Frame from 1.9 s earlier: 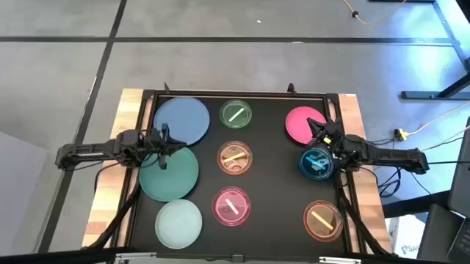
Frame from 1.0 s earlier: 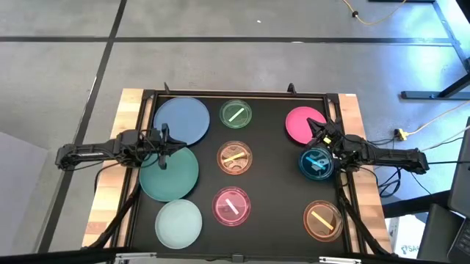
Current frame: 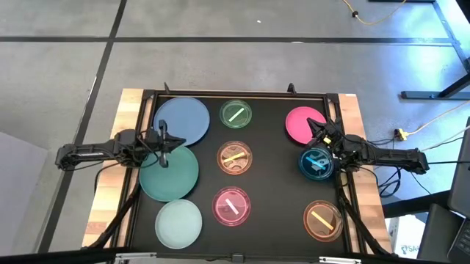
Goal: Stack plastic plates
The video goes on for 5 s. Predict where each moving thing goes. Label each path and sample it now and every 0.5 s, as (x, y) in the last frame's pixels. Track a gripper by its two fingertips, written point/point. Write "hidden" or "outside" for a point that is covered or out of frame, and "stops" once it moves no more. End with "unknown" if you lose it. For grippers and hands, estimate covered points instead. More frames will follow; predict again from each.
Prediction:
large teal plate: (169, 173) (169, 173) (169, 173) (169, 173) (169, 173) (169, 173) (171, 175) (174, 178) (178, 179) stops
pale mint plate: (178, 224) (178, 224) (178, 224) (178, 224) (178, 224) (178, 224) (179, 226) (180, 231) stops
left gripper: (186, 139)/(186, 142) (184, 135)/(184, 137) (193, 138)/(192, 140) (198, 139)/(197, 143) (193, 138)/(192, 149) (193, 138)/(190, 154) (193, 139)/(189, 156) (193, 142)/(189, 157) (194, 142)/(191, 156) stops
right gripper: (307, 118)/(306, 120) (307, 118)/(306, 120) (306, 119)/(306, 121) (304, 121)/(303, 123) (303, 122)/(302, 124) (301, 124)/(301, 126) (300, 125)/(300, 127) stops

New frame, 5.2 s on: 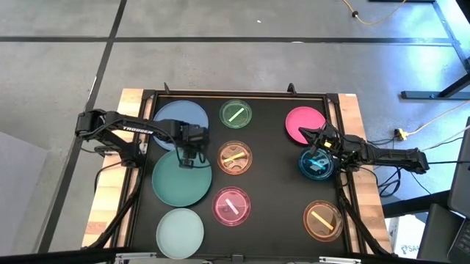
large teal plate: (181, 178) (181, 179) (186, 183) (196, 183) (198, 170) (193, 150) (188, 130) (183, 123) stops
translucent pink plate: (231, 206) (231, 206) (231, 206) (241, 210) (248, 213) stops
left gripper: (198, 142)/(193, 157) (197, 146)/(192, 158) (195, 154)/(192, 160) (197, 156)/(196, 159) (194, 143)/(193, 146) (185, 125)/(185, 128) (176, 107)/(177, 110) (168, 99)/(171, 105) (173, 99)/(179, 110) (194, 112)/(199, 124) (220, 149)/(219, 159)

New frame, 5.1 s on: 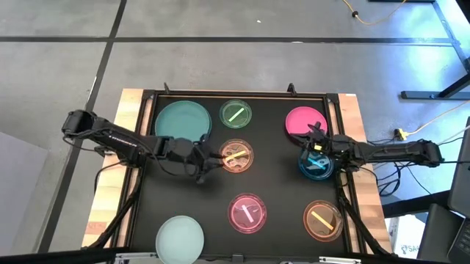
opaque bright pink plate: (306, 125) (306, 125) (306, 125) (306, 125) (306, 125) (306, 125) (305, 123) (281, 140) stops
left gripper: (225, 156)/(223, 166) (222, 159)/(221, 168) (220, 161)/(219, 169) (222, 164)/(221, 172) (226, 168)/(224, 176) (225, 167)/(224, 175) (225, 166)/(225, 175) (225, 166)/(225, 175) (239, 161)/(238, 172) (267, 155)/(266, 168) (274, 154)/(272, 163)
right gripper: (291, 133)/(290, 136) (294, 134)/(292, 139) (298, 134)/(295, 144) (302, 135)/(298, 147) (302, 137)/(299, 147) (304, 139)/(302, 144) (303, 139)/(303, 142) (283, 155)/(283, 158) (280, 156)/(279, 159) (286, 158)/(285, 161) (286, 158)/(286, 161)

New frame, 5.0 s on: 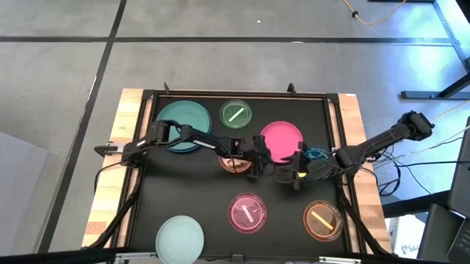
opaque bright pink plate: (281, 142) (275, 138) (268, 134) (252, 124) (207, 124) (190, 125) (183, 125) stops
left gripper: (274, 154)/(272, 163) (268, 151)/(267, 158) (262, 148)/(262, 152) (249, 140)/(249, 143) (207, 139)/(207, 142) (193, 139)/(193, 144) (191, 141)/(191, 149) (198, 158)/(193, 170) (197, 192)/(184, 202) (191, 213)/(178, 222) (189, 210)/(178, 219)
right gripper: (286, 158)/(286, 161) (285, 158)/(284, 164) (284, 158)/(282, 168) (287, 154)/(285, 166) (288, 153)/(286, 164) (289, 153)/(286, 164) (288, 153)/(286, 164) (286, 156)/(284, 167) (280, 162)/(279, 173) (276, 164)/(275, 175) (276, 164)/(275, 175)

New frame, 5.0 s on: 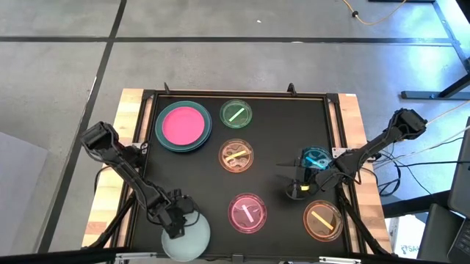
pale mint plate: (186, 236) (186, 235) (186, 234) (187, 232) (187, 232) (188, 228) (198, 212) (192, 177) (187, 142) (185, 127) (187, 128)
left gripper: (189, 210)/(178, 219) (189, 208)/(178, 218) (190, 206)/(178, 216) (191, 204)/(178, 215) (187, 204)/(178, 213) (181, 206)/(179, 209) (189, 190)/(187, 193) (181, 158)/(180, 161) (173, 126)/(174, 129) (170, 110)/(174, 118) (190, 119)/(193, 131)
right gripper: (276, 164)/(275, 175) (276, 164)/(275, 175) (276, 164)/(275, 175) (276, 164)/(275, 175) (276, 164)/(275, 175) (276, 164)/(275, 174) (276, 161)/(275, 172) (278, 158)/(276, 169) (279, 156)/(277, 166) stops

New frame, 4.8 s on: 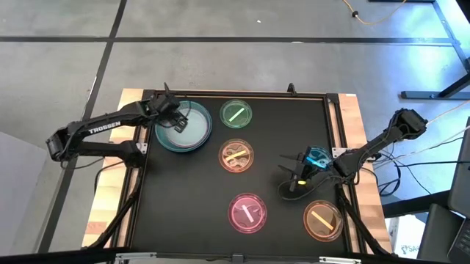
translucent orange plate: (236, 155) (236, 155) (236, 155) (236, 155) (235, 155) (236, 157) (238, 157) (241, 154) (244, 143) (219, 126) (192, 125)
left gripper: (173, 109)/(178, 121) (215, 135)/(215, 145) (222, 146)/(221, 157) (229, 157)/(226, 169) (229, 161)/(227, 170) (228, 166)/(227, 170) (230, 167)/(229, 170) (232, 165)/(232, 168) (236, 155)/(236, 158) (214, 139)/(214, 142) (192, 137)/(192, 140)
right gripper: (280, 155)/(278, 165) (280, 155)/(278, 165) (280, 156)/(278, 167) (280, 158)/(278, 168) (281, 155)/(278, 166) (278, 152)/(274, 162) (277, 151)/(273, 161) (277, 151)/(273, 160) (277, 152)/(273, 161) (276, 152)/(273, 161) (274, 164)/(274, 173)

